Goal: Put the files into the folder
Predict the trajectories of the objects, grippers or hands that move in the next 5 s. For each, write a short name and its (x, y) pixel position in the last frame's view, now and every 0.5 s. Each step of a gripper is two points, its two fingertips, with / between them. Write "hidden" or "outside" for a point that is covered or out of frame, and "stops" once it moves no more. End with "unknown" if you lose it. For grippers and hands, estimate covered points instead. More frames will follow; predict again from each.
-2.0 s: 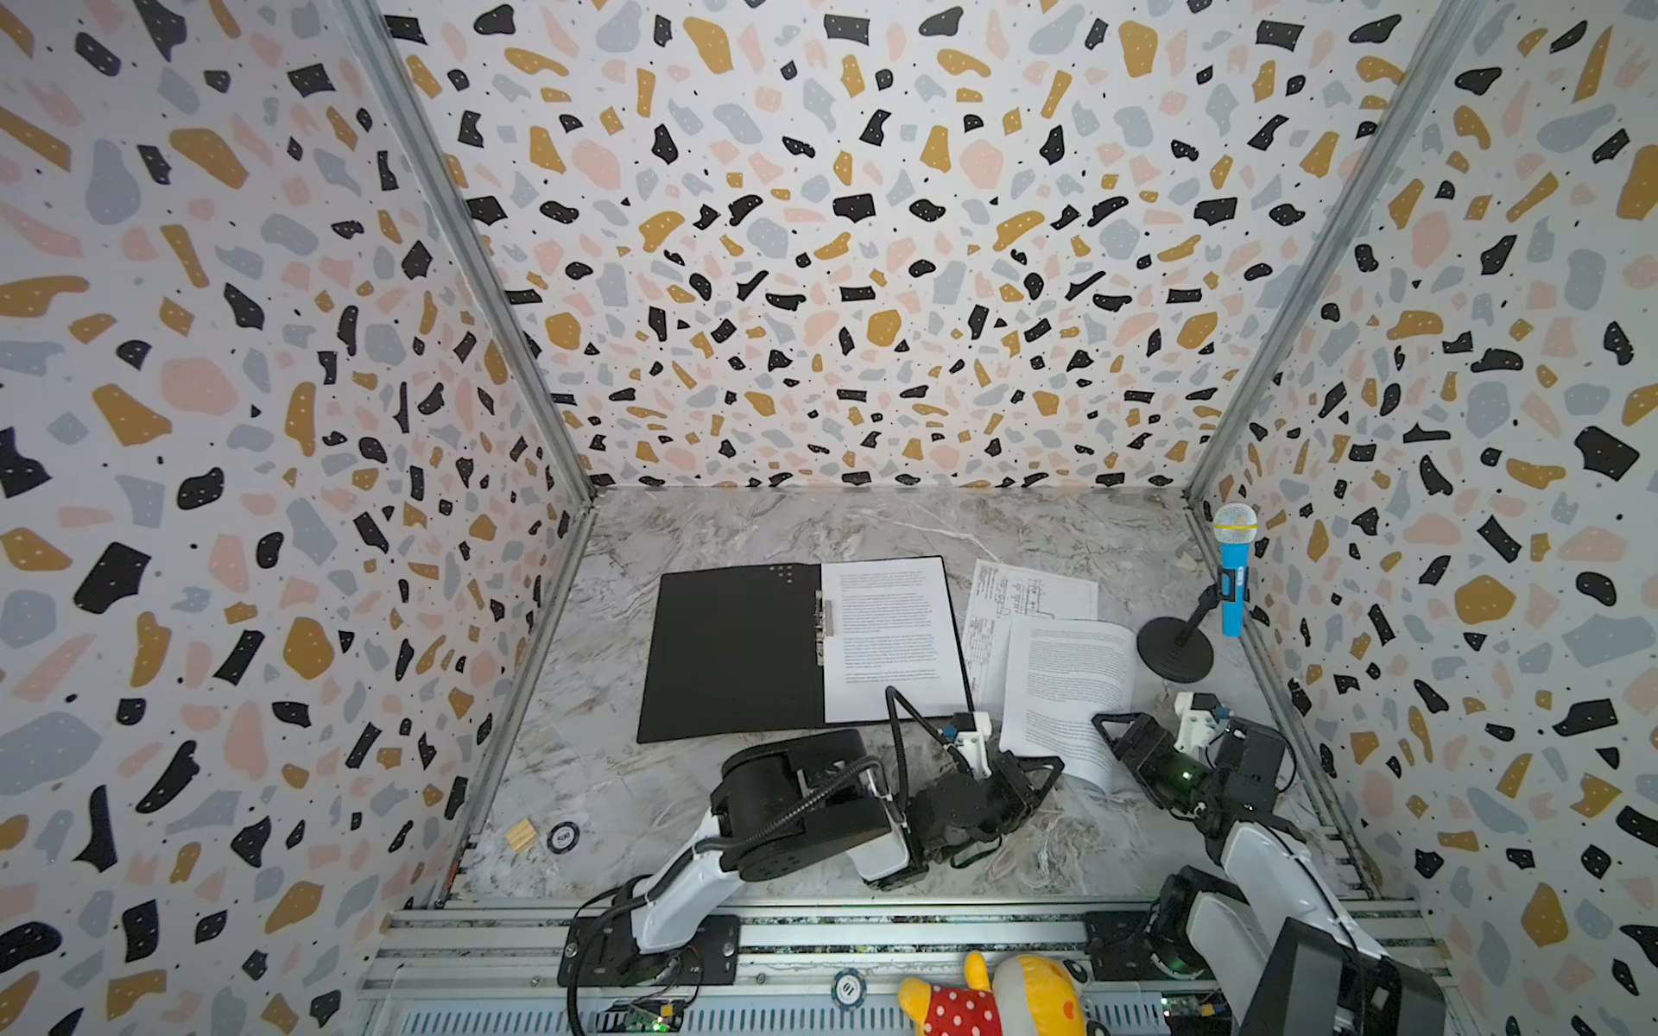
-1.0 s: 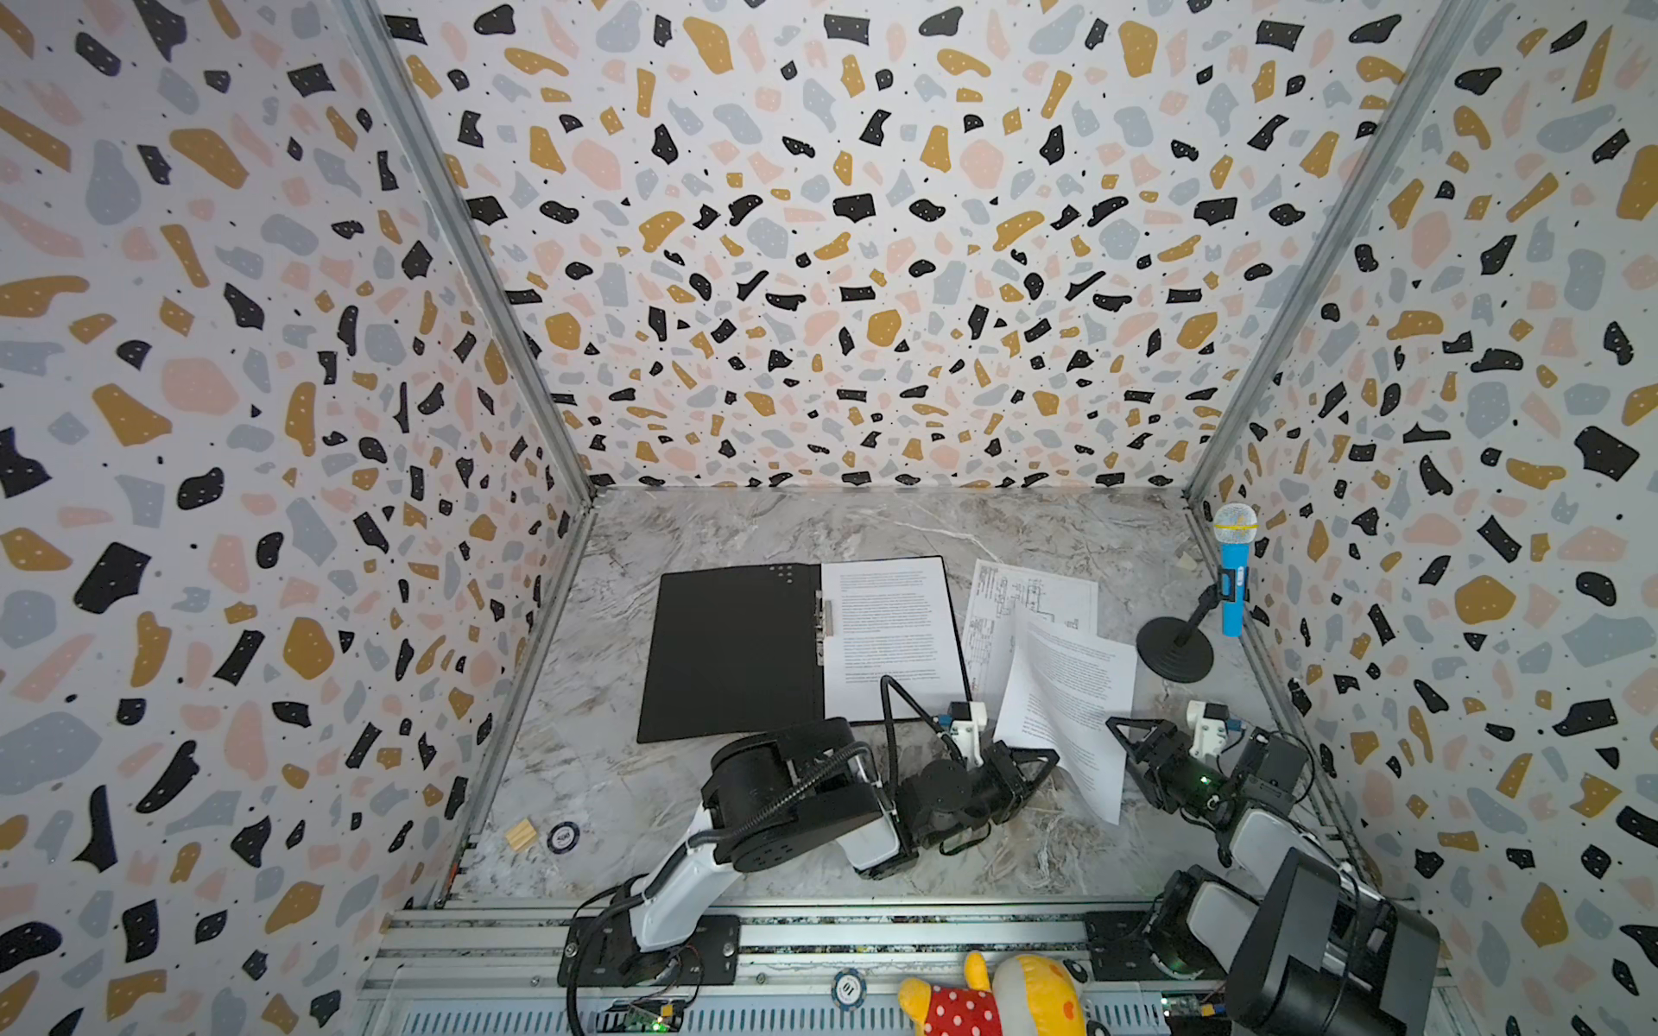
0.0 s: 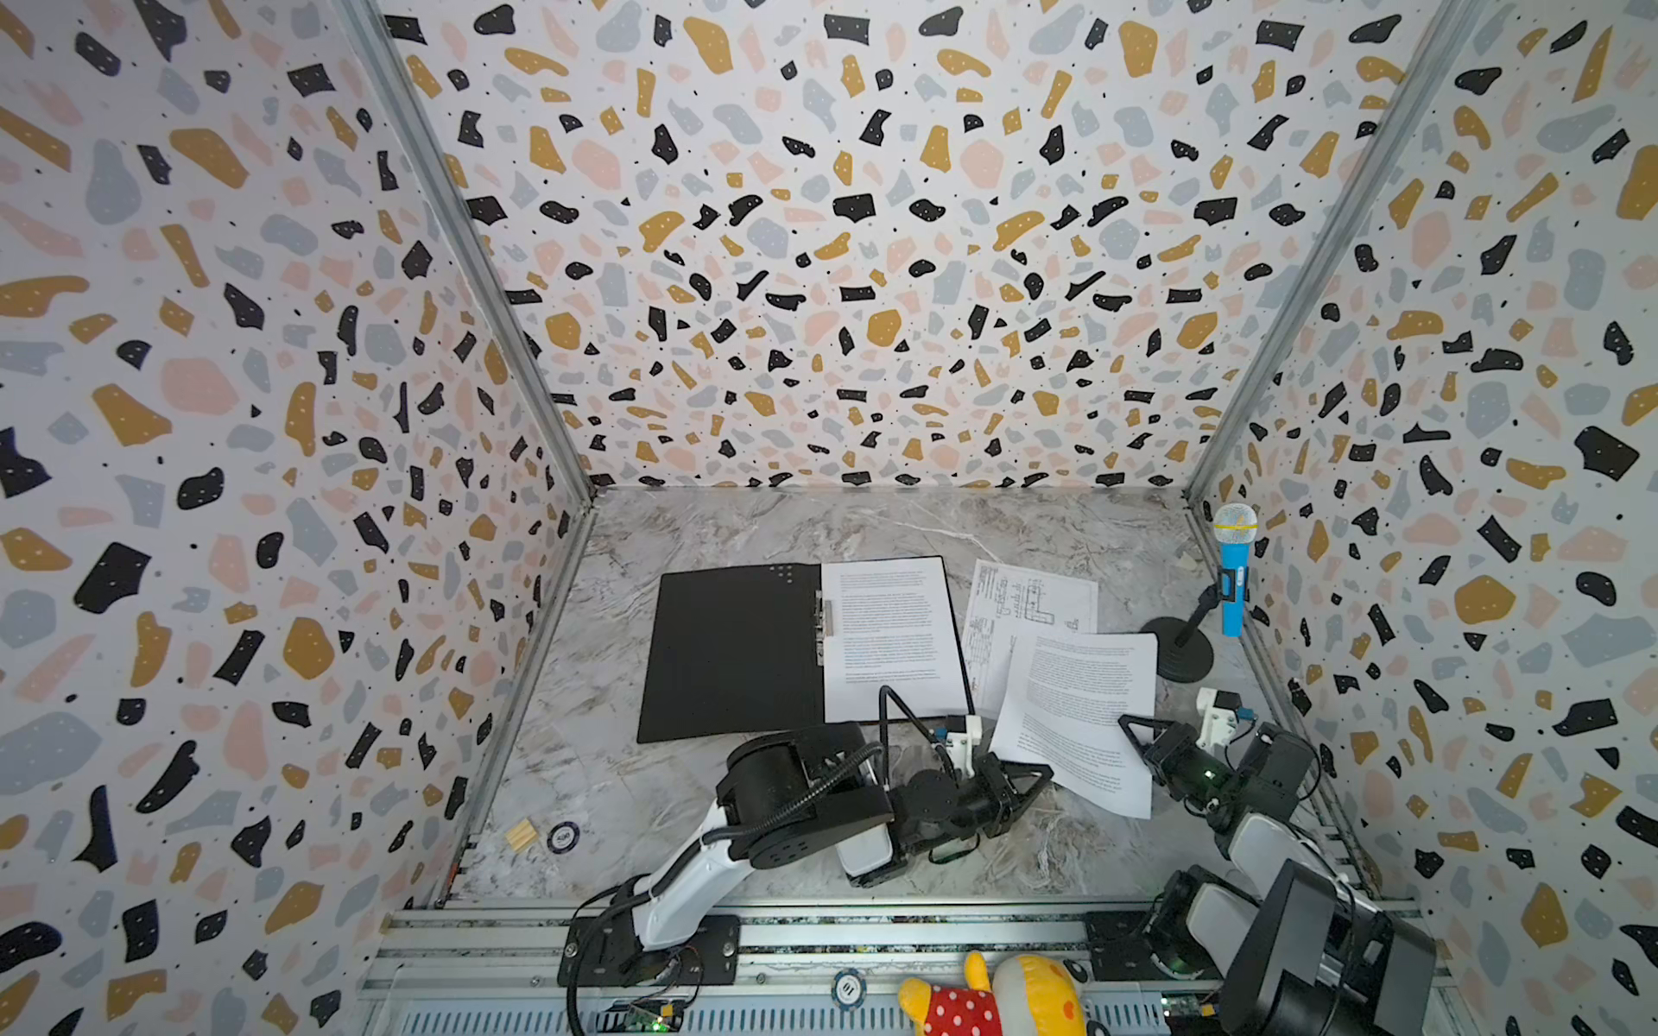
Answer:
white sheet with printed text: (1078, 715) (1078, 713) (1079, 710) (1080, 703) (1056, 672) (1001, 610) (961, 602) (932, 629) (912, 636) (901, 632) (896, 633)
robot's left gripper: (1052, 773)/(1052, 773) (1047, 768)/(1047, 768) (1046, 769)/(1047, 767) (1046, 782)/(1055, 763) (1042, 772)/(1071, 754) (973, 733)/(1010, 724) (823, 701)/(860, 677) (778, 709)/(816, 680) stops
robot's right gripper: (1124, 718)/(1127, 725) (1124, 719)/(1127, 725) (1124, 722)/(1126, 724) (1129, 711)/(1130, 711) (1103, 685)/(1103, 685) (1018, 593)/(1018, 593) (932, 526)/(932, 526) (956, 607)/(956, 608) (950, 618)/(950, 618) (935, 615)/(935, 615) (930, 613)/(930, 613)

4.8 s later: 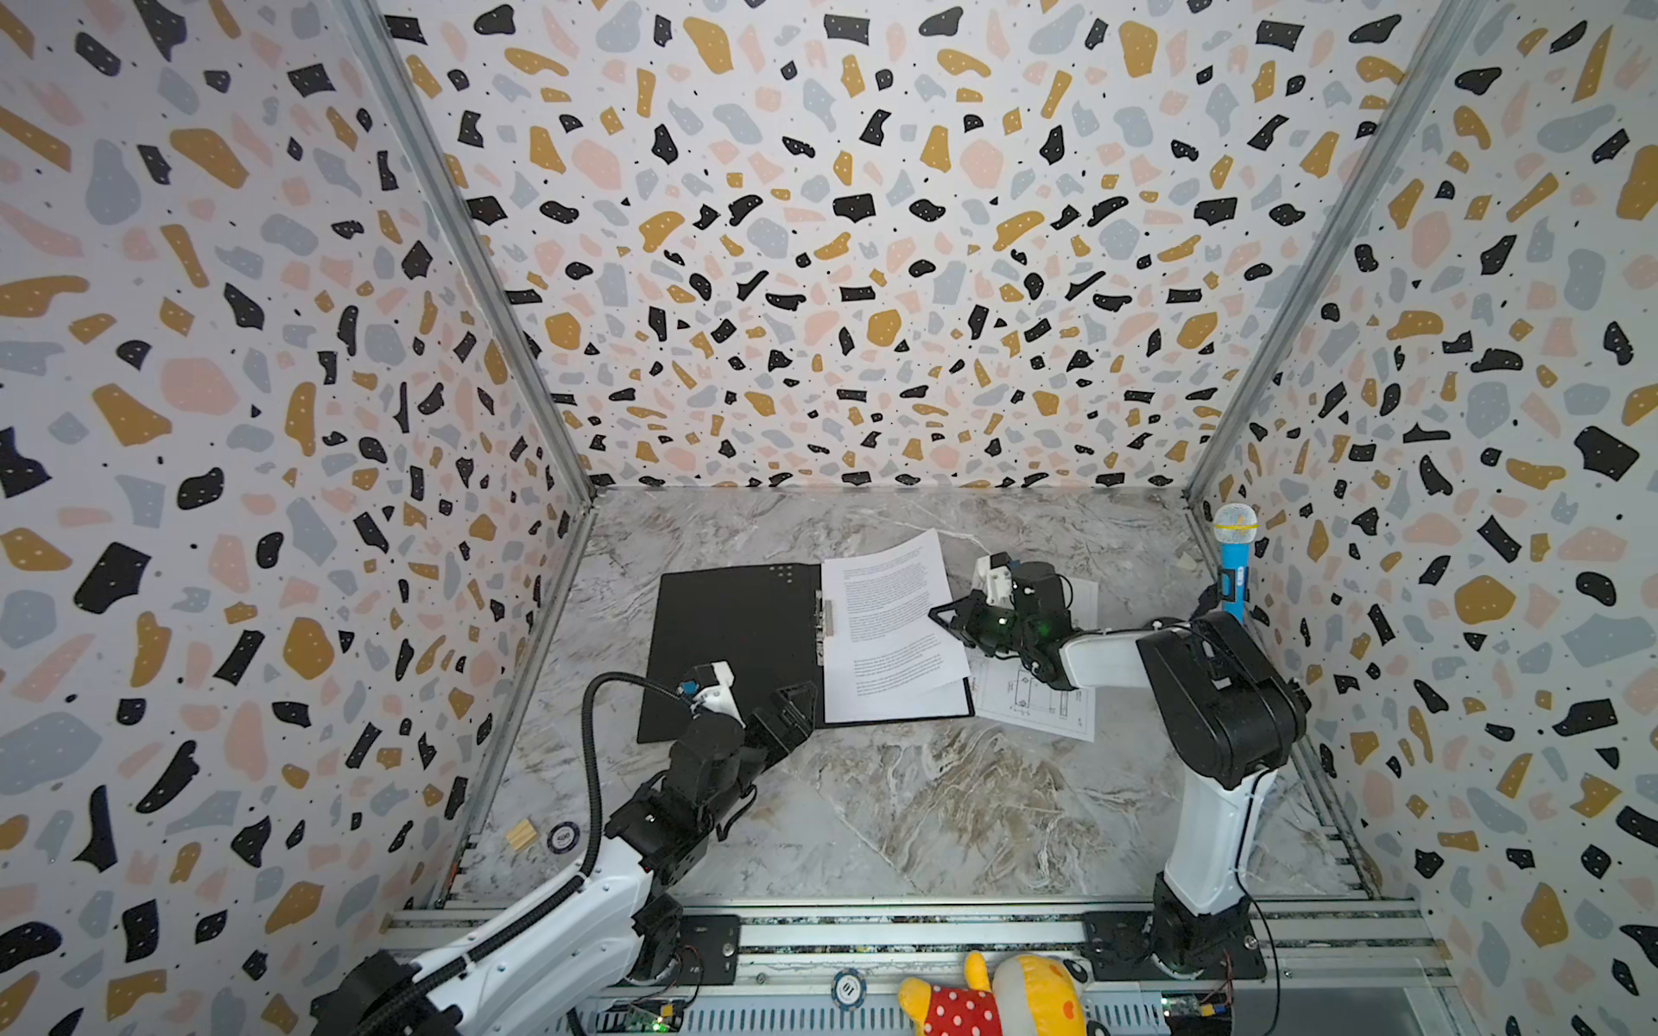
robot's right gripper: (930, 613)/(931, 613) (926, 616)/(926, 616) (927, 623)/(928, 623) (924, 624)/(924, 624) (923, 621)/(929, 628) (923, 624)/(942, 642) (928, 611)/(955, 633) (960, 593)/(993, 615) (1003, 609)/(1040, 632) (1019, 629)/(1056, 653) (1033, 644)/(1071, 669)

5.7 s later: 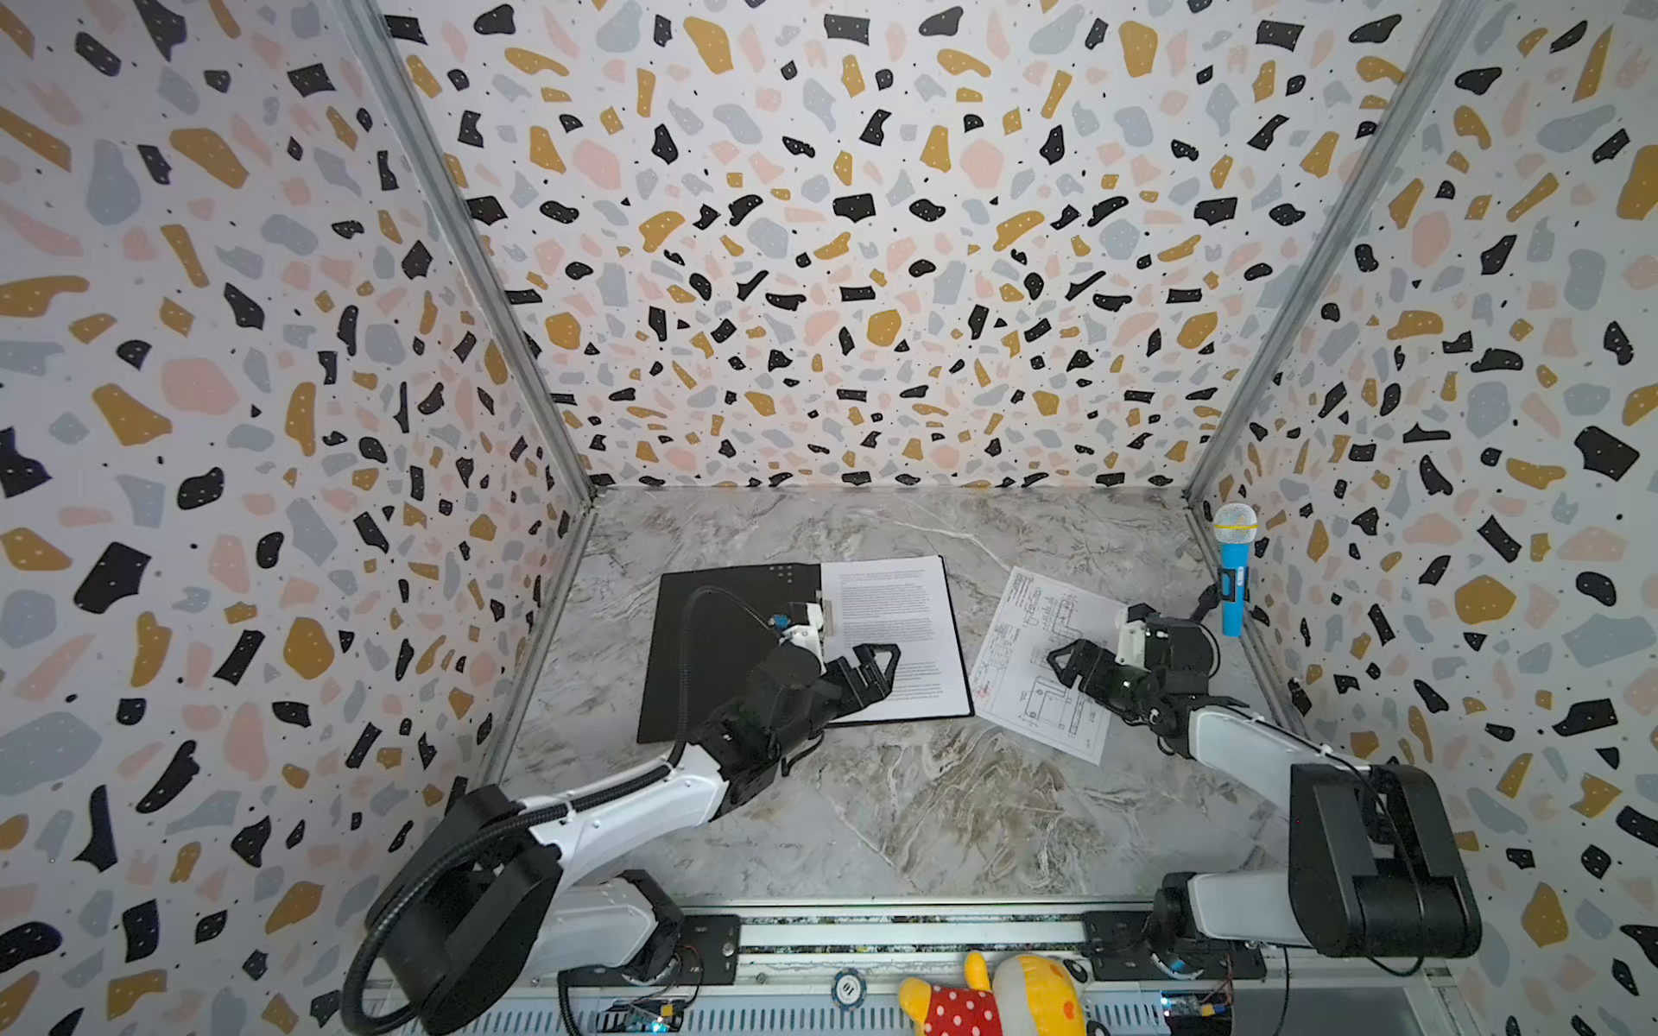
robot's left gripper: (854, 665)/(899, 647) (941, 620)/(992, 616) (994, 613)/(1049, 620) (987, 633)/(1041, 642) (1001, 644)/(1054, 655) (1015, 654)/(1067, 667) stops
robot's right gripper: (1052, 654)/(1091, 677) (1093, 665)/(1136, 695) (1102, 671)/(1143, 703) (1104, 671)/(1143, 704) (1099, 672)/(1136, 705) (1097, 667)/(1130, 699) (1091, 670)/(1117, 699) (1097, 675)/(1118, 705) (1111, 685)/(1126, 714) stops

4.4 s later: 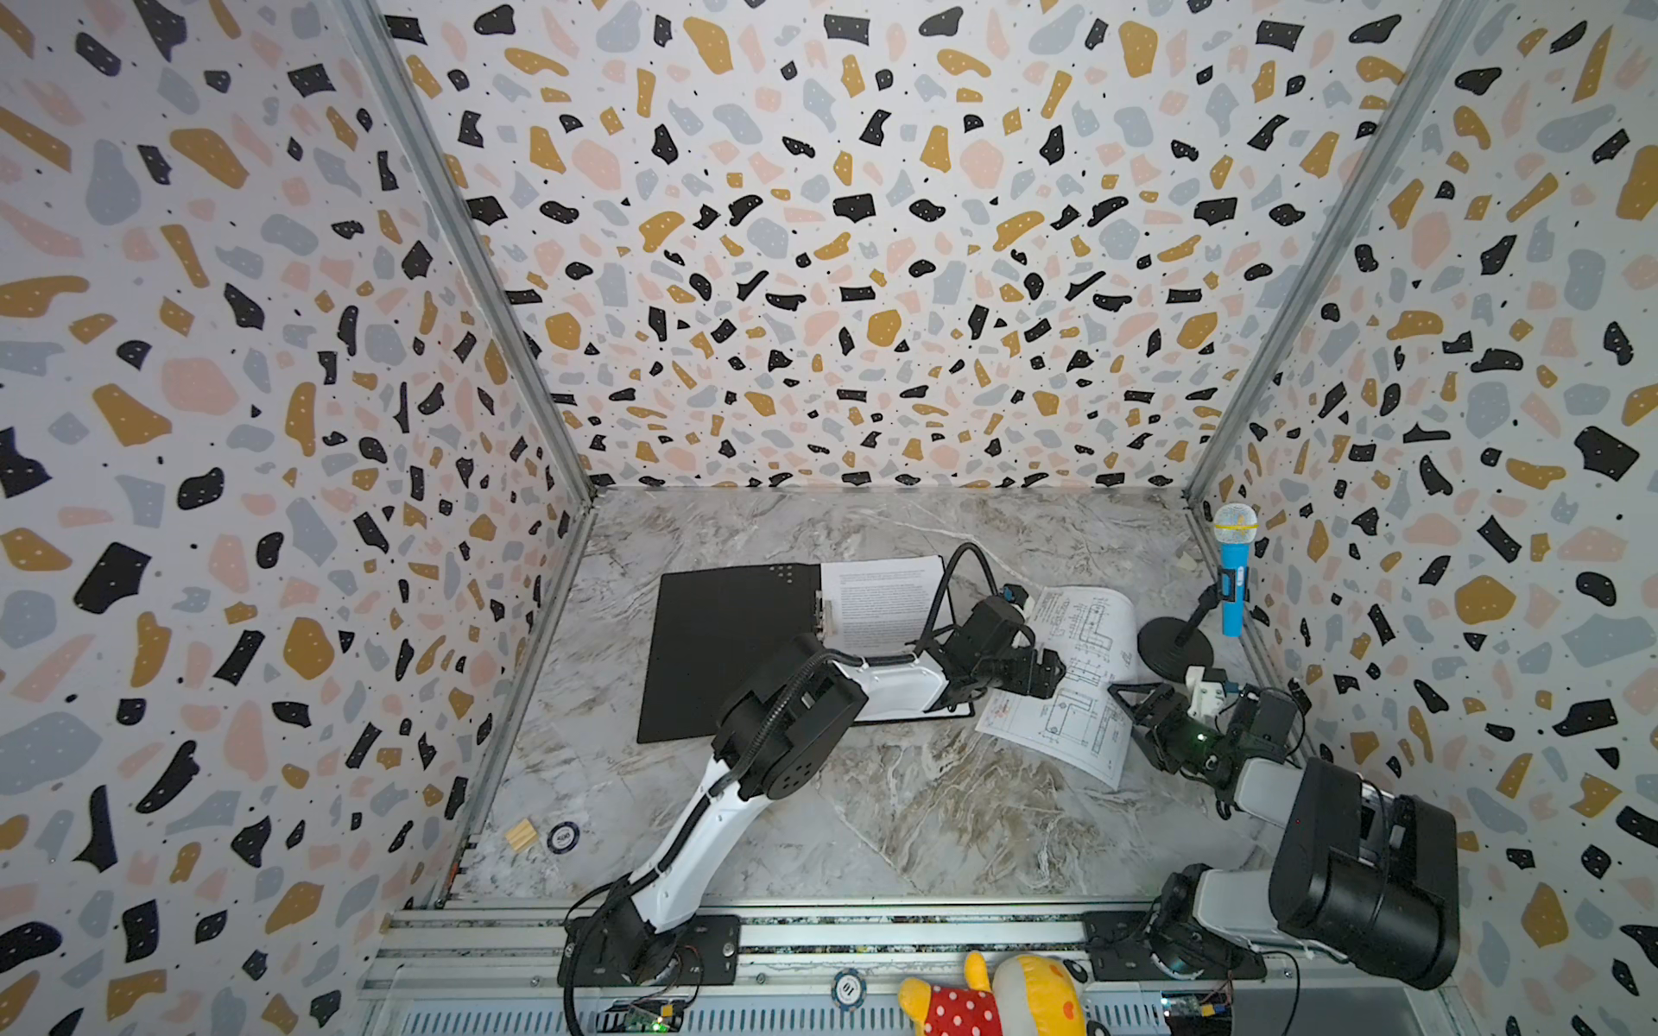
white sheet with technical drawings: (1065, 681) (1067, 679) (1067, 677) (1069, 676) (1071, 676) (1074, 674) (1075, 672) (1072, 661) (1048, 613) (960, 560) (929, 607)
robot's left gripper: (1016, 661)/(1066, 672) (1016, 662)/(1066, 672) (1016, 662)/(1065, 671) (1015, 663)/(1064, 671) (1013, 664)/(1062, 673) (1013, 665)/(1062, 673) (1009, 669)/(1058, 676) (1009, 657)/(1060, 663) (959, 650)/(1012, 654) (830, 631)/(879, 619) (742, 665)/(791, 639)
robot's right gripper: (1115, 687)/(1127, 715) (1120, 685)/(1130, 710) (1122, 684)/(1130, 707) (1127, 682)/(1133, 704) (1130, 682)/(1134, 700) (1132, 685)/(1134, 695) (1126, 689)/(1126, 689) (1128, 668)/(1128, 668) (1066, 594)/(1066, 594) (953, 511)/(953, 511) (977, 606)/(977, 607)

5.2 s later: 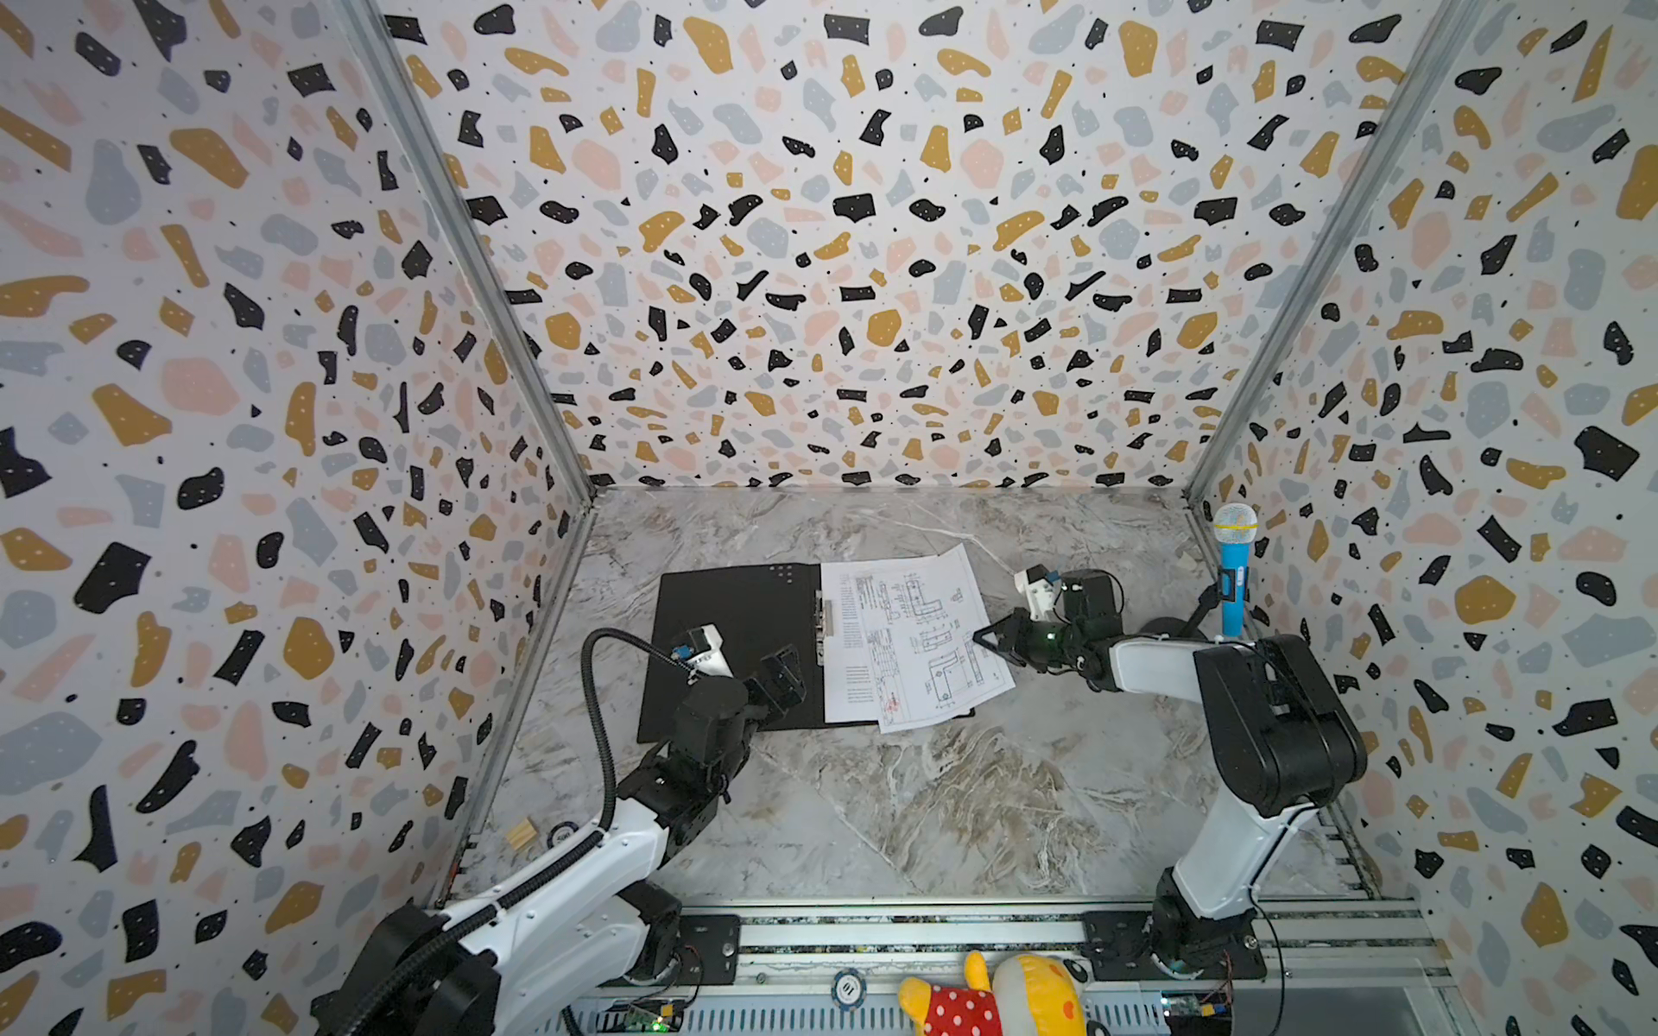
white sheet with technical drawings: (925, 640) (908, 630) (898, 633) stops
robot's left gripper: (741, 673)/(790, 647) (741, 683)/(790, 657) (746, 692)/(795, 665) (748, 691)/(797, 665) (750, 690)/(799, 665) (750, 690)/(799, 664) (750, 690)/(798, 664) (752, 692)/(801, 666) (768, 690)/(816, 668) (779, 666)/(829, 650) (804, 654)/(850, 641)
robot's right gripper: (975, 635)/(975, 635) (959, 624)/(959, 624) (945, 627)/(945, 627) (936, 628)/(936, 628) (932, 630)/(932, 630) (933, 634)/(933, 634) (931, 630)/(943, 643) (939, 623)/(961, 642) (969, 627)/(992, 647) (979, 648)/(1003, 668) (984, 645)/(1008, 664)

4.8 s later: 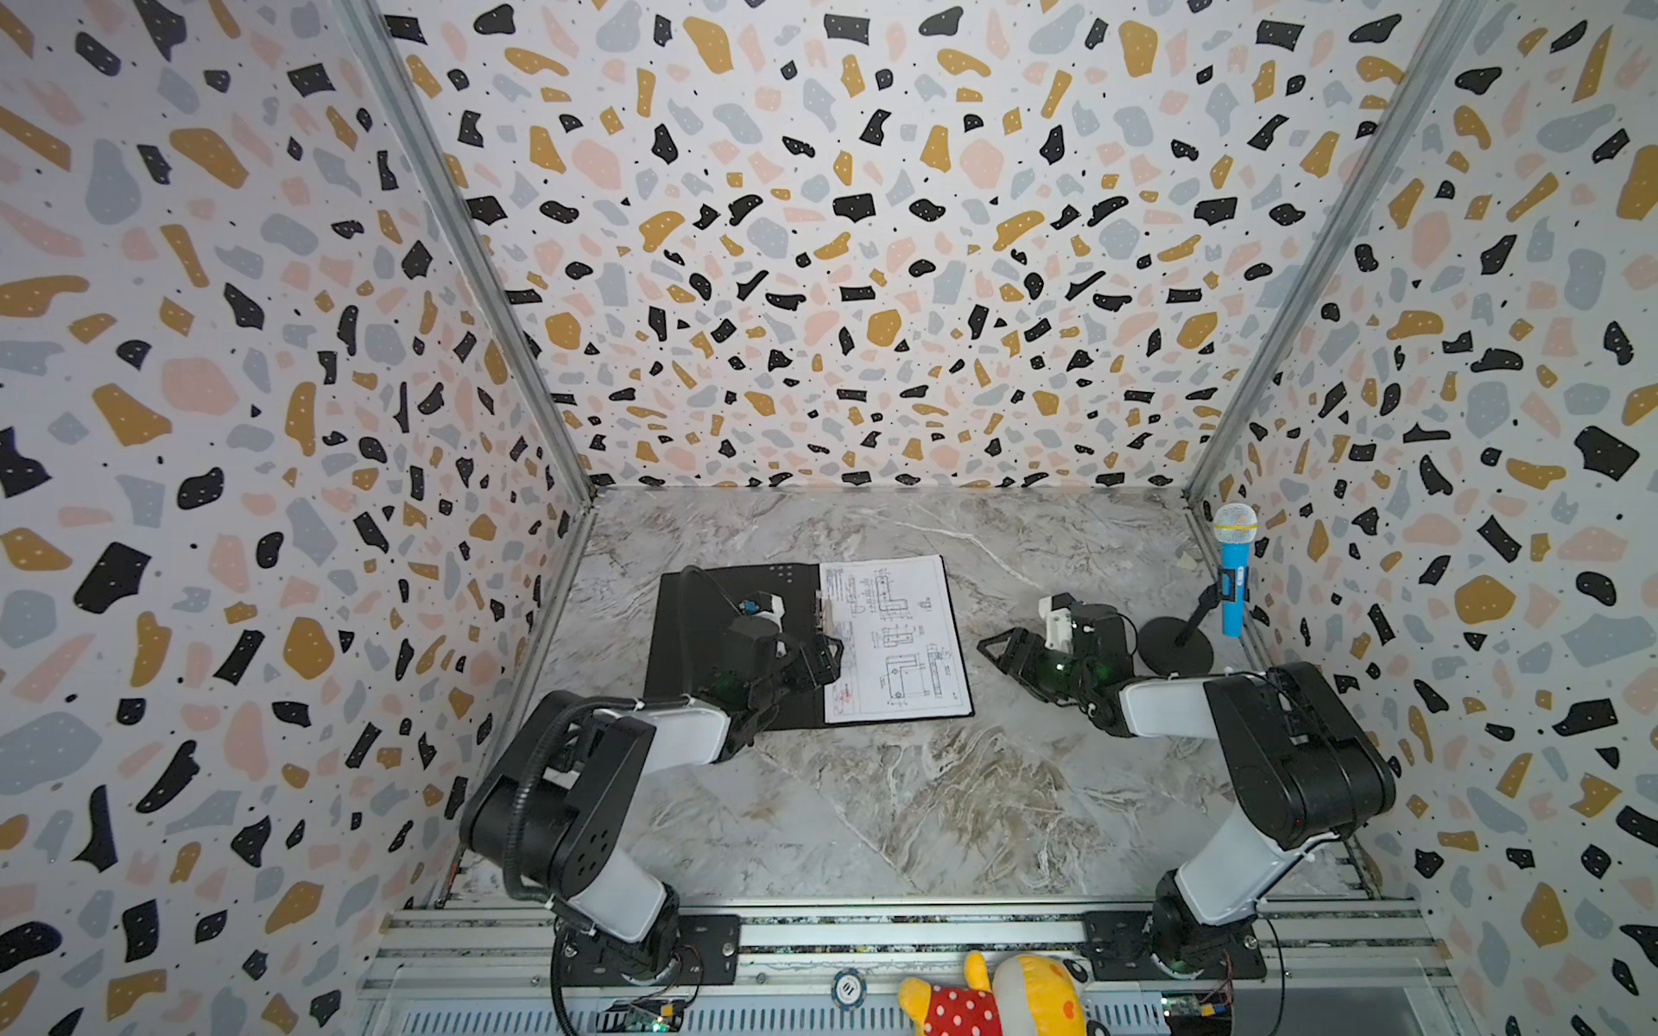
white sheet with technical drawings: (891, 637) (891, 637) (899, 635) (913, 633) (936, 639) stops
black folder: (808, 647) (808, 647) (816, 642) (829, 644) (848, 651) stops
robot's left gripper: (792, 658)/(840, 644) (814, 641)/(859, 631) (823, 638)/(866, 630) (838, 641)/(879, 633) (864, 654)/(903, 649) (879, 667)/(918, 662) (872, 659)/(913, 653) (847, 623)/(890, 615) (851, 609)/(891, 600) (859, 605)/(897, 596) (865, 602)/(900, 592)
robot's right gripper: (981, 644)/(1005, 663) (991, 646)/(1014, 666) (994, 647)/(1017, 666) (1000, 649)/(1022, 668) (1012, 654)/(1034, 672) (1017, 665)/(1039, 683) stops

